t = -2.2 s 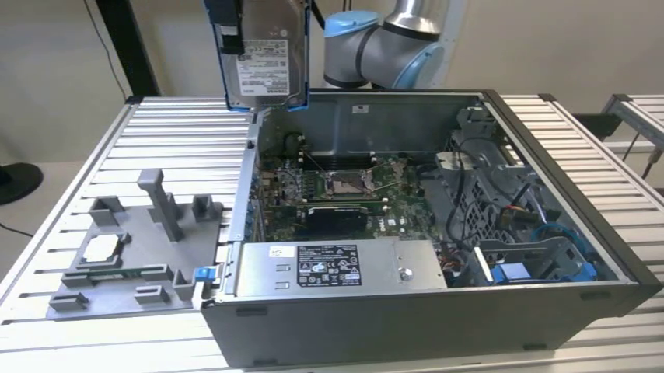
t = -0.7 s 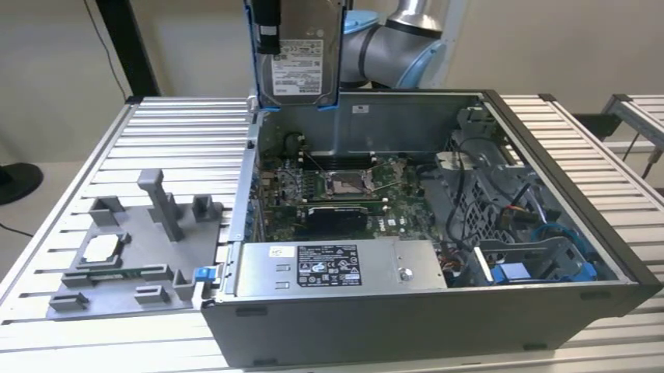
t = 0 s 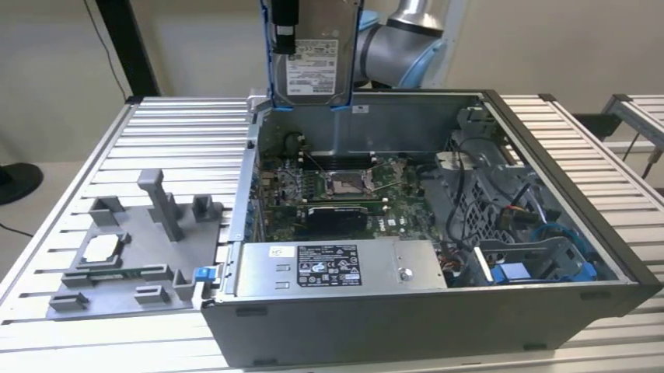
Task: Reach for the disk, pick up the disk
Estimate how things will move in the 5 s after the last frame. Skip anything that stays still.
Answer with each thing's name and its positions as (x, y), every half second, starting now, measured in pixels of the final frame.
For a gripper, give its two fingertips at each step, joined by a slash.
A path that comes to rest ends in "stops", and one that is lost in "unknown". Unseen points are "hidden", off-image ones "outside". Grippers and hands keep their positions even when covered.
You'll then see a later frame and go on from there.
hard disk in blue caddy: (312, 45) (323, 45) (333, 44) (342, 44) (352, 44) (362, 44) (371, 44) (379, 44) (388, 44) (396, 44) (405, 44)
gripper: (294, 47)/(294, 47) (305, 47)/(305, 47) (315, 47)/(315, 47) (325, 47)/(325, 47) (335, 47)/(335, 47) (344, 47)/(344, 47) (354, 47)/(354, 47) (363, 47)/(363, 47) (372, 47)/(372, 47) (380, 47)/(380, 47) (389, 47)/(389, 47)

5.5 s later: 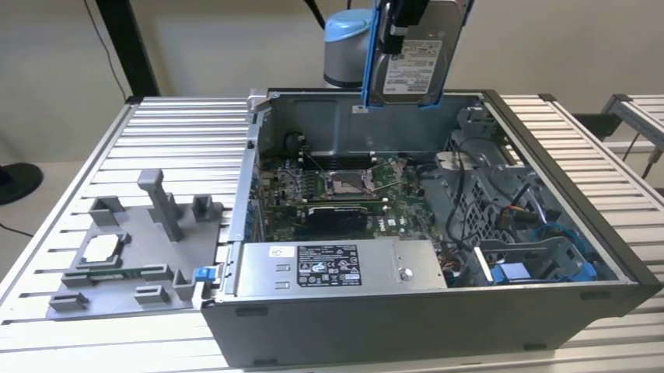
hard disk in blue caddy: (413, 44) (420, 44) (427, 44) (434, 44) (440, 44) (447, 44) (453, 44) (459, 44) (464, 44) (470, 44) (473, 44)
gripper: (396, 47)/(396, 47) (403, 47)/(403, 47) (410, 47)/(410, 47) (416, 47)/(416, 47) (422, 47)/(422, 47) (429, 47)/(429, 47) (435, 47)/(435, 47) (441, 47)/(441, 47) (446, 47)/(446, 47) (451, 47)/(451, 47) (456, 47)/(456, 47)

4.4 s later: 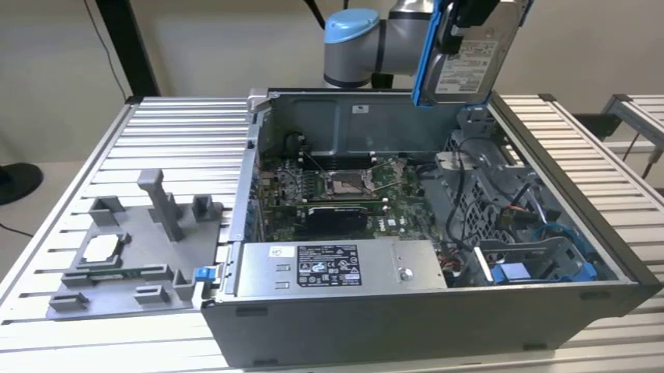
hard disk in blue caddy: (469, 44) (473, 44) (476, 44) (479, 44) (481, 44) (482, 45) (483, 46) (485, 48) (486, 49) stops
gripper: (450, 47)/(450, 47) (455, 47)/(455, 47) (460, 47)/(460, 47) (461, 47)/(461, 47) (462, 47)/(462, 47) (462, 48)/(462, 48) (463, 49)/(463, 49) (465, 51)/(465, 51) (466, 52)/(466, 52) stops

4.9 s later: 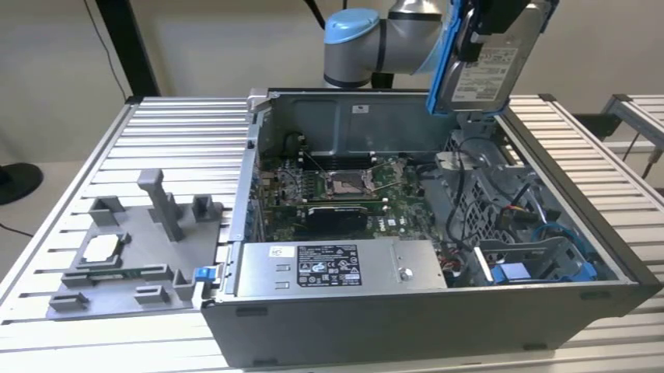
hard disk in blue caddy: (489, 52) (490, 53) (491, 54) (492, 55) (493, 57) (494, 58) (495, 59) (496, 60) stops

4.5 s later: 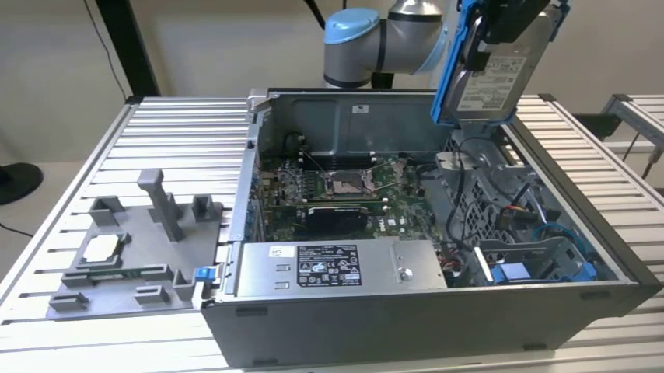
hard disk in blue caddy: (497, 62) (498, 63) (500, 65) (501, 66) (503, 67) (508, 72) (513, 77) (518, 83) (524, 88) (529, 94) (534, 99)
gripper: (474, 64)/(474, 64) (475, 64)/(475, 64) (475, 64)/(475, 64) (475, 65)/(475, 65) (478, 69)/(478, 69) (483, 74)/(483, 74) (488, 81)/(488, 81) (493, 87)/(493, 87) (497, 93)/(497, 93) (502, 98)/(502, 98) (507, 105)/(507, 105)

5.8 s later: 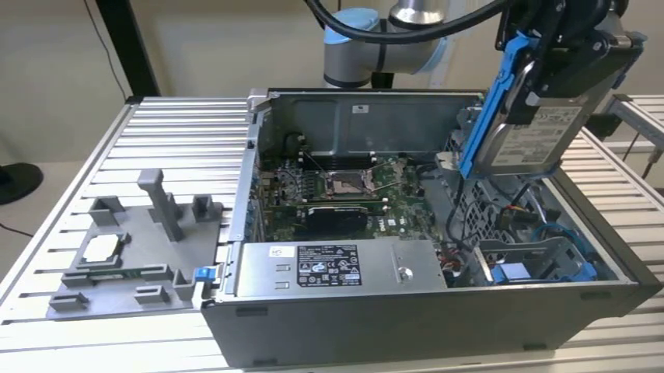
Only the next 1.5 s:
hard disk in blue caddy: (546, 111) (555, 121) (564, 133) (575, 145)
gripper: (517, 118)/(517, 118) (526, 129)/(526, 129) (535, 141)/(535, 141) (545, 153)/(545, 153)

